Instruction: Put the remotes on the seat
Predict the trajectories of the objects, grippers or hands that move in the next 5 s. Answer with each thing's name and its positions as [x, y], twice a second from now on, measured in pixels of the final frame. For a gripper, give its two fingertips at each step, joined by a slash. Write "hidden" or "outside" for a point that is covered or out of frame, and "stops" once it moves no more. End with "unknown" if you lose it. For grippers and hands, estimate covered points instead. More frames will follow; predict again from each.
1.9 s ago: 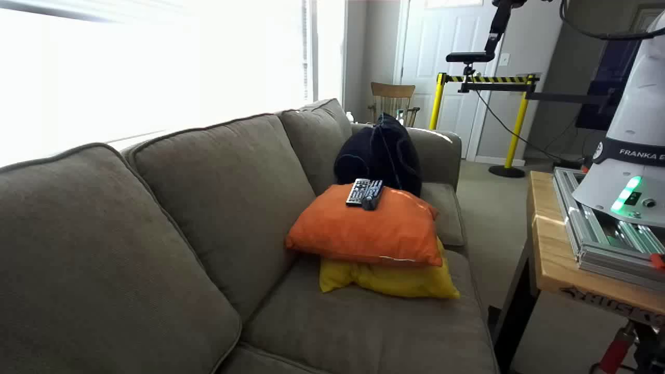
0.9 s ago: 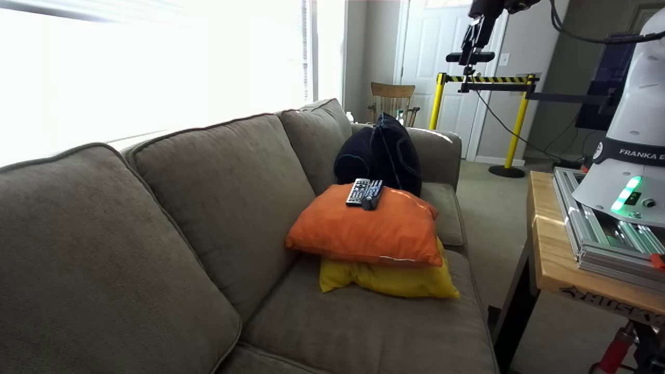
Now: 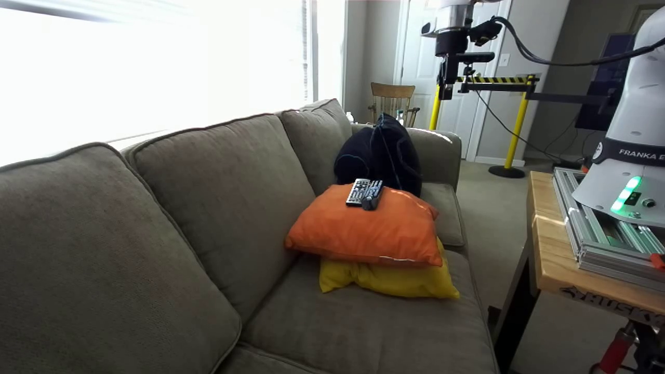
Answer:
black remote: [372, 194] [372, 194] [372, 194] [372, 194] [372, 194] [372, 194] [372, 194] [371, 195] [371, 196] [377, 192] [390, 181]
gripper: [442, 100]/[447, 100] [440, 100]/[440, 101] [426, 124]/[413, 128] [419, 143]/[398, 146] [413, 147]/[389, 149] [401, 166]/[376, 168] [391, 179]/[367, 182] [386, 187]/[362, 190] [377, 192]/[361, 193] [378, 189]/[363, 191] [393, 170]/[379, 172]

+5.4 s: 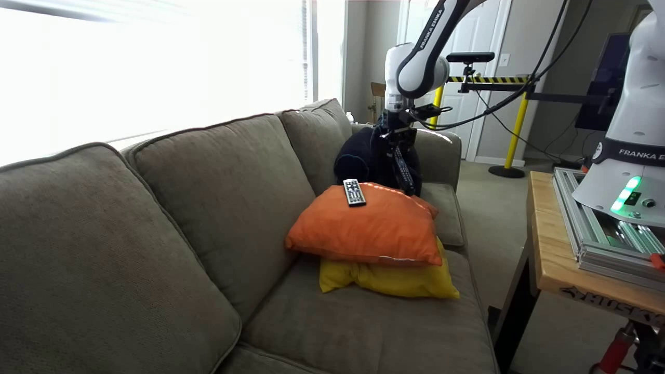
black remote: [403, 172] [416, 201] stops
silver remote: [353, 192] [353, 192] [353, 192] [353, 192] [353, 192] [353, 192] [353, 192] [354, 191] [370, 177] [398, 166] [419, 161]
gripper: [404, 158]/[392, 162] [411, 156]/[403, 161] [410, 156]/[402, 162] [401, 158]/[386, 162] [385, 168]/[365, 169] [372, 182]/[352, 184] [361, 187]/[341, 190] [355, 191]/[343, 193] [369, 177]/[357, 181] [396, 165]/[390, 170] [416, 162]/[413, 168]

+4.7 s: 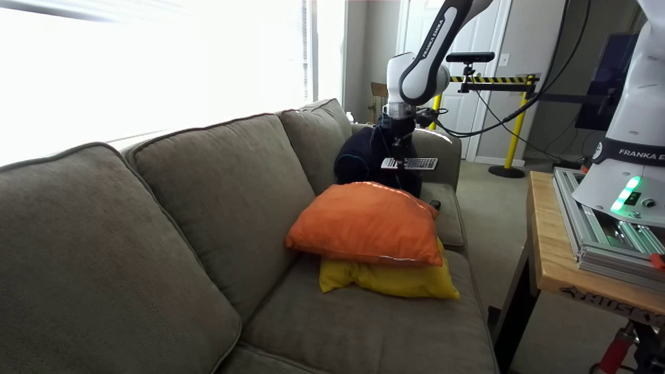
gripper: [405, 164]/[401, 169] [416, 162]/[414, 168] [408, 166]/[406, 171] [394, 173]/[394, 179] [383, 178]/[383, 184] [378, 177]/[378, 186] [376, 174]/[376, 184] [393, 172]/[387, 181] [416, 176]/[403, 184] [437, 176]/[419, 181] [447, 184]/[427, 188]

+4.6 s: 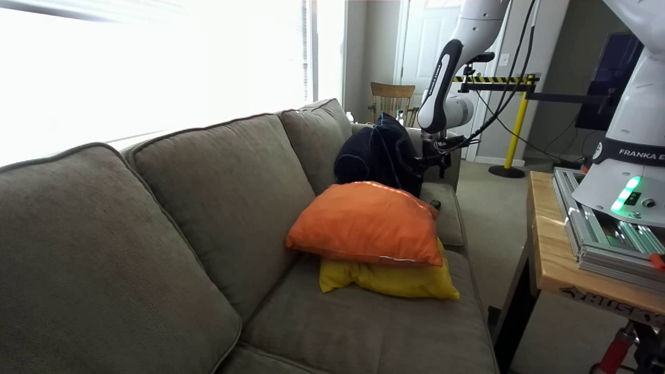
gripper: [441, 178]/[422, 182] [446, 183]/[426, 187] [441, 185]/[420, 187] [438, 199]/[416, 199] [438, 202]/[416, 202] [436, 205]/[415, 204] [437, 205]/[416, 205] [437, 208]/[417, 209] [435, 210]/[415, 210] [436, 214]/[418, 215] [433, 215]/[420, 215]

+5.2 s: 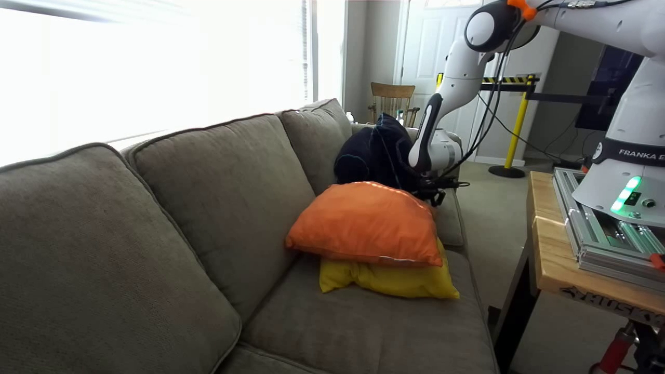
black remote: [422, 211] [422, 210] [429, 208] [443, 231] [444, 233] [444, 233] [444, 233] [444, 233] [444, 233] [442, 231] [430, 215]
gripper: [431, 214]/[420, 214] [431, 206]/[421, 208] [431, 199]/[424, 200] [421, 188]/[419, 189] [426, 185]/[415, 188] [446, 198]/[430, 204] [443, 208]/[426, 213] [438, 212]/[421, 217] [438, 216]/[422, 221] [430, 216]/[420, 219] [418, 200]/[409, 203]

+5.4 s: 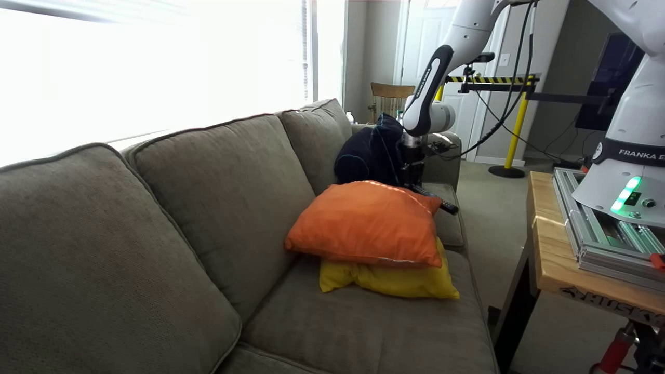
black remote: [431, 199] [431, 188] [430, 188] [420, 188] [412, 189] hidden hidden hidden hidden hidden hidden
gripper: [415, 189]/[409, 192] [412, 180]/[408, 184] [410, 181]/[406, 185] [399, 179]/[398, 184] [387, 182]/[385, 187] [376, 185]/[374, 191] [369, 188]/[367, 194] [366, 192]/[365, 197] [364, 193]/[363, 199] [364, 190]/[362, 200] [363, 184]/[358, 193]

